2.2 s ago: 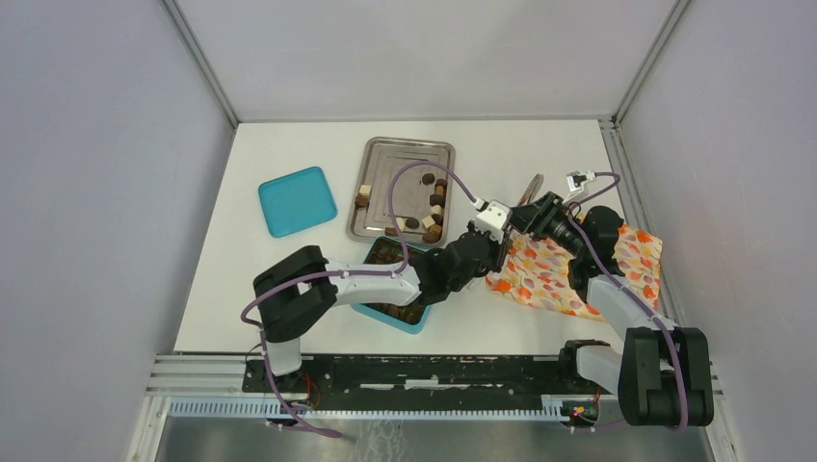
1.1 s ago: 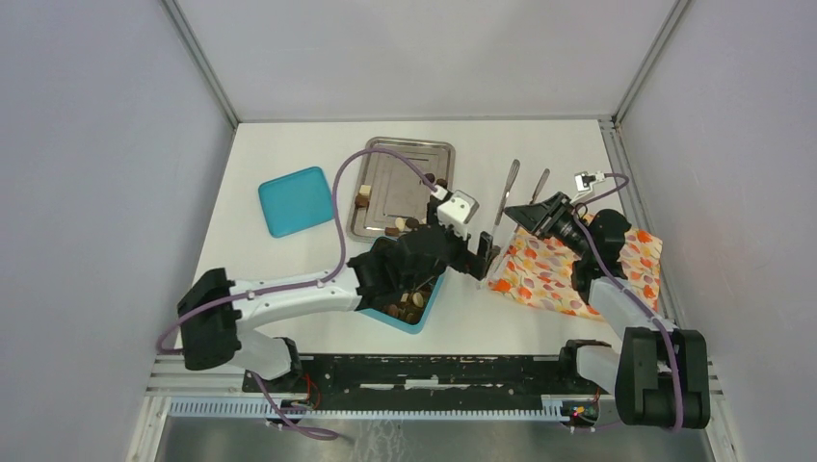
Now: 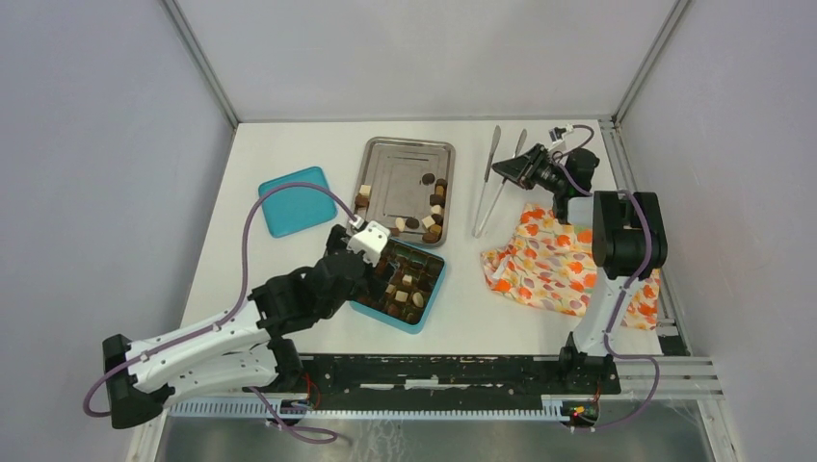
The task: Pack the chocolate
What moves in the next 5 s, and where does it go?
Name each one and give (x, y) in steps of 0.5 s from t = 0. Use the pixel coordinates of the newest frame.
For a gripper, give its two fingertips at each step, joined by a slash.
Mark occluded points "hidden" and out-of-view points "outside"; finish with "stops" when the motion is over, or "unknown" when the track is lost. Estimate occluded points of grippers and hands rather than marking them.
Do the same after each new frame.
teal box of chocolates: (397, 285) (397, 285) (397, 285) (397, 285) (397, 285) (398, 285) (405, 287) (429, 287) (439, 287) stops
robot's left gripper: (353, 246)/(387, 267) (355, 247)/(388, 268) (357, 249)/(389, 270) (367, 253)/(398, 275) (421, 280)/(434, 286) (433, 282)/(448, 288) (441, 286)/(456, 292) (484, 271)/(498, 276) (418, 228)/(447, 242) (327, 220)/(364, 233) (332, 220)/(367, 233)
robot's right gripper: (494, 166)/(496, 168) (489, 175)/(491, 179) (493, 177)/(504, 183) (509, 182)/(524, 179) (499, 234)/(516, 206) (497, 244)/(512, 217) (497, 247)/(511, 222) (500, 243)/(517, 220) (484, 258)/(491, 226) (468, 257)/(466, 235) (472, 258)/(471, 250)

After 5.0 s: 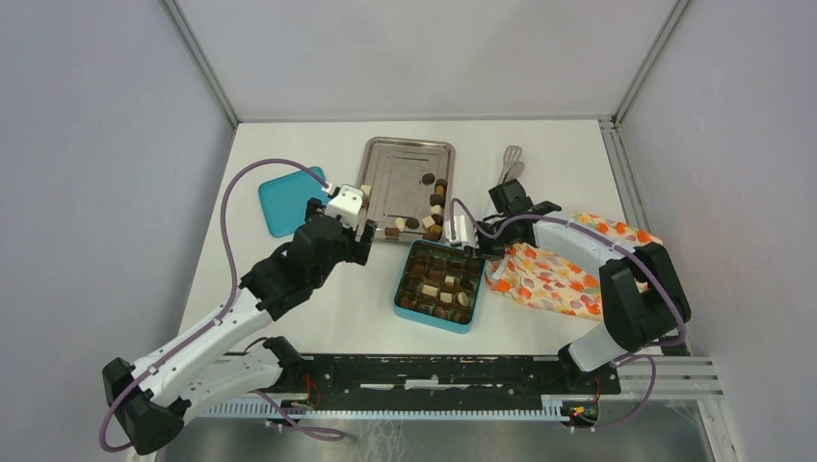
teal box of chocolates: (439, 287) (444, 291) (447, 288) (440, 270) (438, 270) (436, 281) (437, 293) stops
robot's left gripper: (332, 220)/(367, 233) (331, 219)/(366, 233) (330, 219)/(365, 231) (323, 217)/(359, 228) (320, 216)/(356, 226) (321, 216)/(357, 226) (321, 221)/(353, 230) (330, 201)/(351, 210) (321, 211)/(331, 216) (324, 213)/(333, 218) (328, 220)/(328, 221)
robot's right gripper: (471, 258)/(470, 250) (468, 255)/(468, 254) (464, 249)/(464, 248) (465, 225)/(465, 225) (465, 230)/(465, 230) (460, 249)/(460, 249) (460, 257)/(461, 244) (445, 247)/(444, 215) (454, 263)/(451, 235) (455, 267)/(452, 241) (456, 268)/(453, 243)

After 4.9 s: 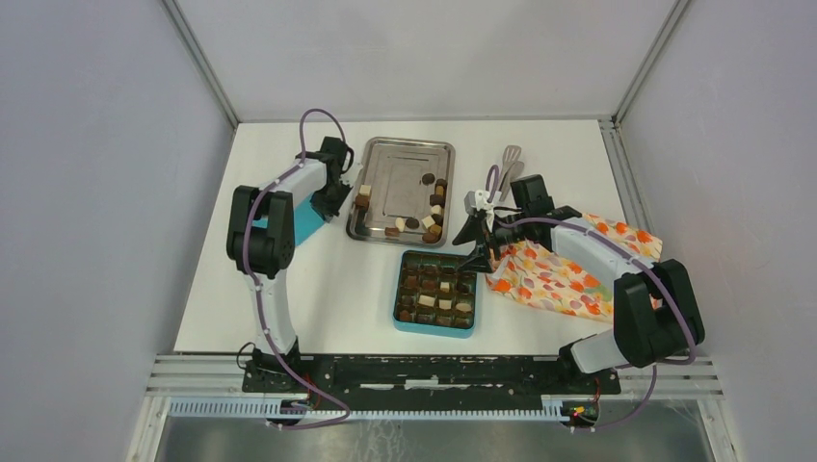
teal square lid: (287, 212) (282, 223) (277, 235) (280, 239) (283, 242) (283, 244) (283, 244) (286, 240) (308, 233) (335, 225) (374, 213)
robot's left gripper: (327, 220)/(329, 220) (324, 220)/(326, 220) (317, 231)/(320, 232) (319, 232)/(319, 232) (320, 227)/(327, 227) (314, 241)/(320, 241) (319, 246)/(320, 246) (319, 239)/(319, 239) (332, 227)/(332, 227) (349, 223)/(349, 223) (377, 213)/(377, 213)
robot's right gripper: (455, 268)/(453, 243) (456, 268)/(454, 243) (458, 268)/(454, 244) (458, 268)/(455, 244) (459, 269)/(456, 245) (459, 269)/(456, 245) (460, 269)/(456, 245) (461, 269)/(457, 245) (467, 272)/(460, 243) (468, 271)/(454, 235) (450, 216)/(437, 178)

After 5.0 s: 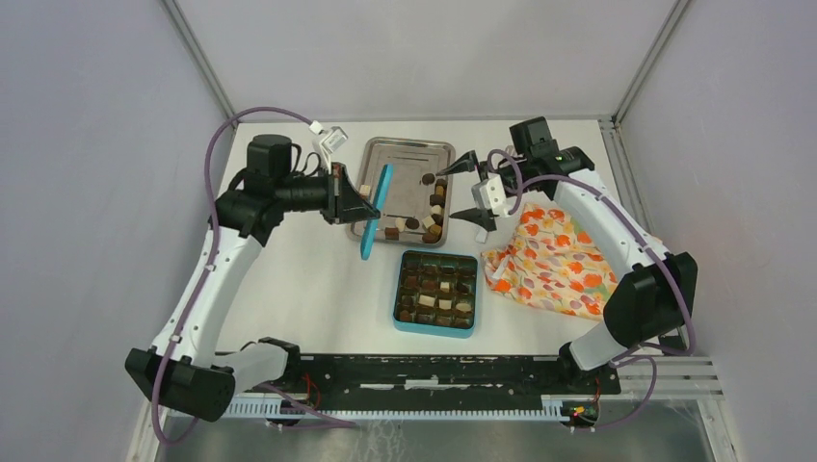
teal square lid: (377, 212) (401, 212) (417, 229) (423, 227) (429, 223) (439, 241) (438, 279) stops
robot's left gripper: (380, 213)/(380, 213) (401, 214)/(401, 214) (416, 233)/(416, 233) (415, 233)/(415, 234) (362, 189)/(387, 214) (334, 208)/(365, 225) (341, 223)/(367, 231) (350, 247)/(374, 248) (362, 257)/(383, 259) (370, 270)/(388, 270) (378, 281)/(395, 282)
robot's right gripper: (449, 215)/(437, 176) (441, 198)/(432, 158) (436, 209)/(422, 181) (435, 217)/(433, 213) (454, 220)/(453, 216) (463, 242)/(463, 239) (461, 274)/(462, 274) stops

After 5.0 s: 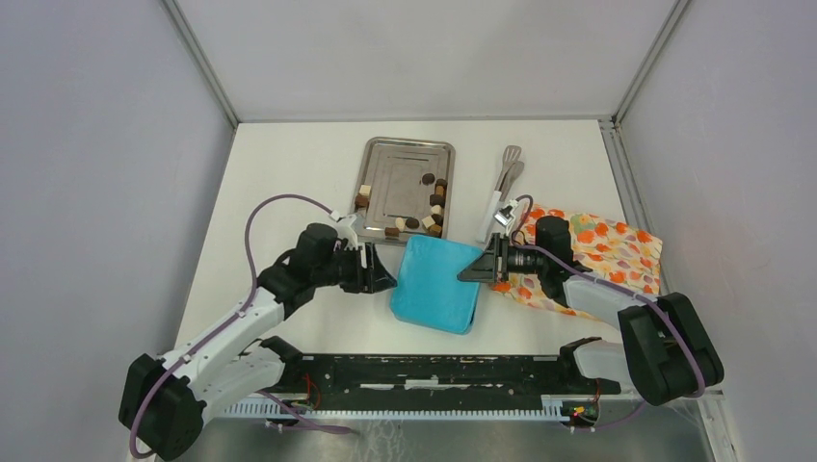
robot's left gripper: (378, 281)/(396, 282) (381, 284)/(398, 286) (383, 287)/(400, 288) (387, 290)/(403, 292) (391, 292)/(405, 294) (395, 290)/(409, 292) (395, 289)/(409, 291) (396, 287)/(411, 290) (397, 286)/(412, 288) (402, 282)/(416, 285) (405, 283)/(420, 286)
robot's right gripper: (458, 276)/(459, 276) (458, 274)/(459, 274) (460, 275)/(461, 275) (461, 275)/(462, 276) (464, 275)/(466, 276) (468, 275)/(471, 275) (472, 267)/(475, 267) (476, 255)/(482, 256) (483, 253)/(490, 248) (497, 260)/(502, 251) (484, 298)/(482, 288)

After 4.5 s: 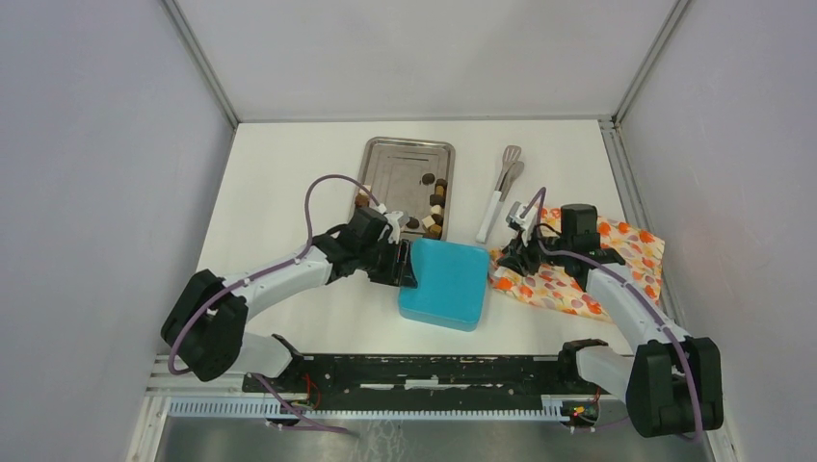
robot's left gripper: (402, 282)/(416, 285) (405, 283)/(420, 286) (407, 284)/(421, 287) (408, 284)/(423, 287) (409, 283)/(424, 287) (410, 281)/(424, 285) (402, 260)/(405, 261) (402, 290)/(404, 291) (415, 310)/(416, 311) (416, 288)/(420, 290) (359, 187)/(396, 199)
robot's right gripper: (497, 261)/(502, 252) (482, 299)/(480, 290) (469, 303)/(469, 302) (474, 278)/(474, 277) (487, 260)/(486, 259) (489, 259)/(489, 256) (503, 266)/(503, 264) (495, 274)/(495, 271) (478, 260)/(479, 255) (498, 229)/(502, 206) (518, 167)/(550, 131)

